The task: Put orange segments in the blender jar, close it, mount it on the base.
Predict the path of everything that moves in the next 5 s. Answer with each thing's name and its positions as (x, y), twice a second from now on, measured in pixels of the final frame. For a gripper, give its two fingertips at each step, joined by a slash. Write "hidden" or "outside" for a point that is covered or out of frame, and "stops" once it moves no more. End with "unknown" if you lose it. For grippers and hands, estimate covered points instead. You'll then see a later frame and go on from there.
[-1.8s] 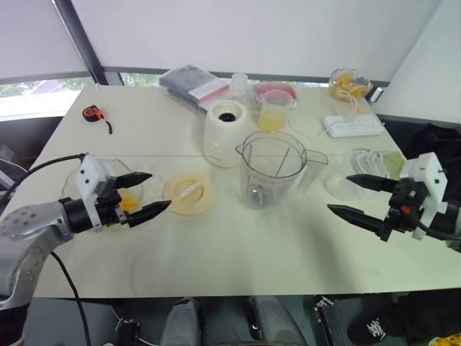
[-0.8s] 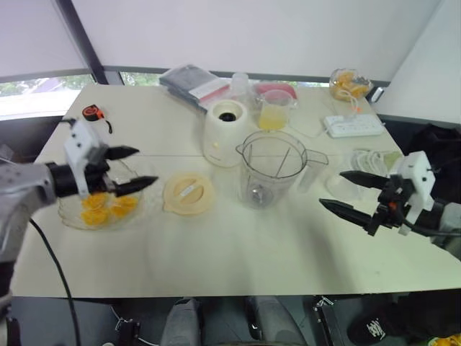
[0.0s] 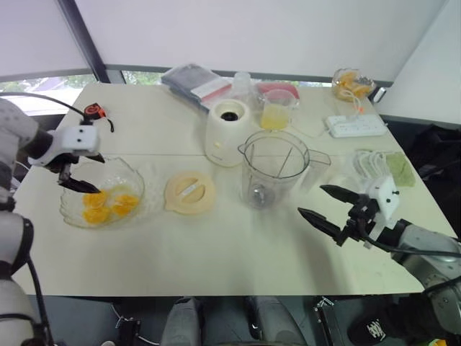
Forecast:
peeled orange segment: (125, 205) (125, 205) (125, 205) (125, 205) (125, 205) (126, 204) (128, 204) (126, 204) (131, 197) (129, 197) (129, 190)
left gripper: (100, 192)/(105, 161) (93, 207)/(103, 179) (105, 218)/(114, 190) (111, 221)/(119, 194) (115, 220)/(122, 194) (121, 218)/(127, 194) (128, 216)/(132, 194) (130, 208)/(132, 199) (134, 197)/(136, 192) (132, 195)/(132, 190) (132, 187)/(131, 183)
right gripper: (297, 208)/(320, 186) (290, 213)/(311, 191) (286, 216)/(306, 193) (287, 216)/(307, 193) (287, 217)/(307, 194) (287, 218)/(308, 195) (288, 218)/(309, 195) (287, 218)/(308, 195) (286, 218)/(306, 195) (283, 220)/(303, 195) (281, 221)/(300, 196)

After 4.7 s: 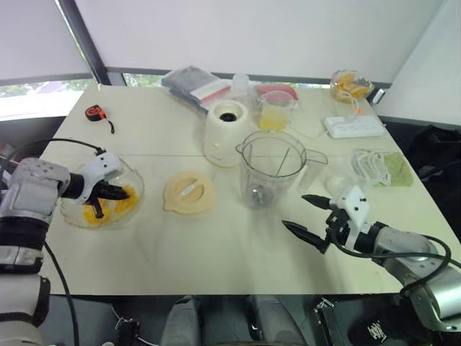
peeled orange segment: (126, 199) (132, 185) (163, 151) (227, 112) (278, 109) (264, 170) (257, 190) stops
left gripper: (129, 197)/(128, 191) (135, 181)/(133, 177) (166, 147)/(164, 144) (230, 109)/(229, 105) (285, 105)/(282, 99) (277, 152)/(274, 136) (277, 140)/(268, 109) (218, 164)/(202, 141) (225, 188)/(210, 164) stops
right gripper: (282, 221)/(301, 196) (281, 221)/(300, 197) (279, 223)/(297, 199) (273, 226)/(293, 203) (270, 228)/(295, 209) (272, 233)/(297, 216) (274, 232)/(300, 215) (357, 182)/(398, 184) (377, 180)/(411, 185) (375, 185)/(406, 188) (371, 183)/(398, 187)

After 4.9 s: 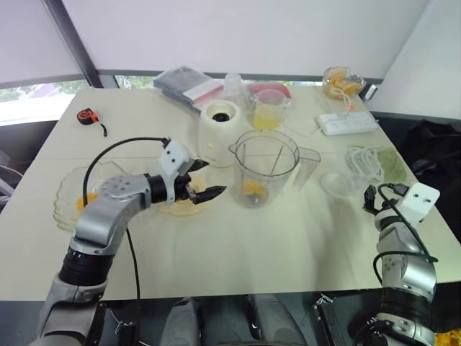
clear plastic measuring cup: (349, 172) (349, 172) (350, 172) (352, 169) (347, 157) (339, 139) (332, 120) (323, 112) (314, 113) (308, 116) (305, 118)
left gripper: (227, 187)/(210, 163) (228, 185)/(210, 161) (227, 183)/(209, 159) (228, 181)/(209, 157) (233, 180)/(215, 157) (234, 182)/(216, 159) (236, 183)/(218, 160) (237, 183)/(219, 159) (238, 182)/(219, 159) (237, 182)/(219, 159) (235, 180)/(216, 157)
right gripper: (371, 185)/(399, 189) (370, 177)/(393, 180) (376, 173)/(387, 174) (381, 166)/(386, 167) (374, 151)/(379, 151) (369, 128)/(374, 128) (365, 104)/(370, 104) (358, 91)/(364, 91) (347, 88)/(353, 86) (340, 87)/(346, 84) (337, 88)/(342, 85)

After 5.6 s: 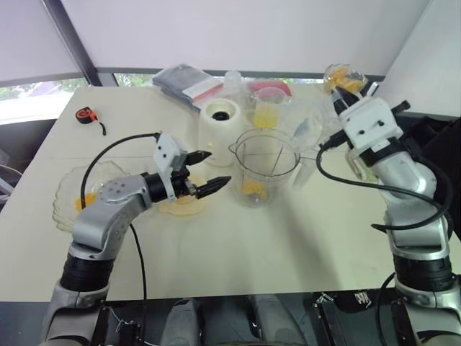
clear plastic measuring cup: (303, 120) (301, 122) (305, 122) (338, 124) (385, 143) (384, 180) (373, 186) (372, 189) (372, 189) (373, 189) (378, 192)
left gripper: (232, 177)/(212, 154) (231, 177)/(212, 153) (231, 176)/(212, 153) (231, 176)/(211, 152) (232, 178)/(212, 154) (230, 180)/(212, 155) (231, 181)/(212, 157) (234, 183)/(215, 159) (230, 181)/(211, 156) (195, 165)/(181, 136) (184, 182)/(178, 157)
right gripper: (333, 89)/(338, 86) (329, 90)/(333, 86) (335, 92)/(340, 89) (372, 105)/(378, 104) (421, 137)/(426, 139) (415, 186)/(420, 187) (400, 193)/(407, 195) (394, 200)/(412, 205) (389, 202)/(419, 212) (323, 196)/(355, 202) (284, 213)/(309, 200)

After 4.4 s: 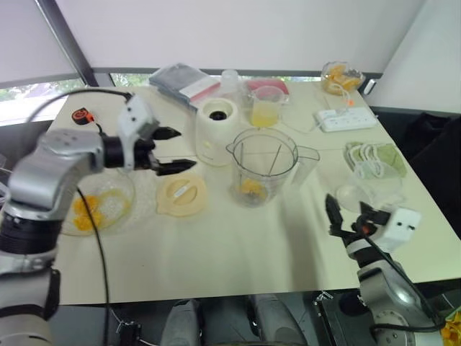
left gripper: (197, 163)/(181, 133) (186, 180)/(178, 155) (182, 188)/(179, 165) (189, 188)/(186, 166) (188, 196)/(185, 176) (191, 208)/(187, 187) (200, 205)/(195, 184) (200, 202)/(194, 184) (199, 198)/(194, 185) (198, 195)/(194, 186) (194, 191)/(193, 185)
right gripper: (328, 194)/(361, 202) (289, 211)/(315, 200) (267, 218)/(291, 199) (263, 216)/(290, 197) (266, 217)/(291, 198) (267, 222)/(290, 202) (266, 230)/(289, 209) (262, 232)/(285, 210) (263, 233)/(286, 210) stops

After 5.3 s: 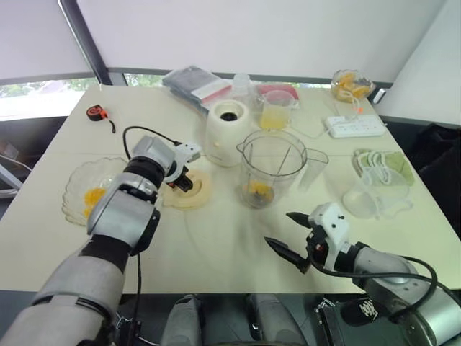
round beige blender lid: (186, 189) (187, 179) (189, 153) (191, 135) (193, 131) (206, 117) (231, 117) (258, 132) (285, 148) stops
left gripper: (192, 190)/(192, 183) (191, 179)/(189, 173) (192, 155)/(190, 147) (194, 138)/(193, 130) (197, 134)/(195, 126) (210, 120)/(208, 112) (234, 120)/(234, 111) (260, 135)/(262, 125) (286, 150)/(290, 140) stops
right gripper: (264, 237)/(286, 214) (271, 230)/(295, 210) (290, 205)/(319, 194) (304, 179)/(337, 176) (303, 169)/(333, 167) (307, 166)/(323, 165) (308, 167)/(317, 165) (307, 169)/(316, 167) (305, 171)/(316, 168) (305, 174)/(315, 171) (303, 176)/(313, 173)

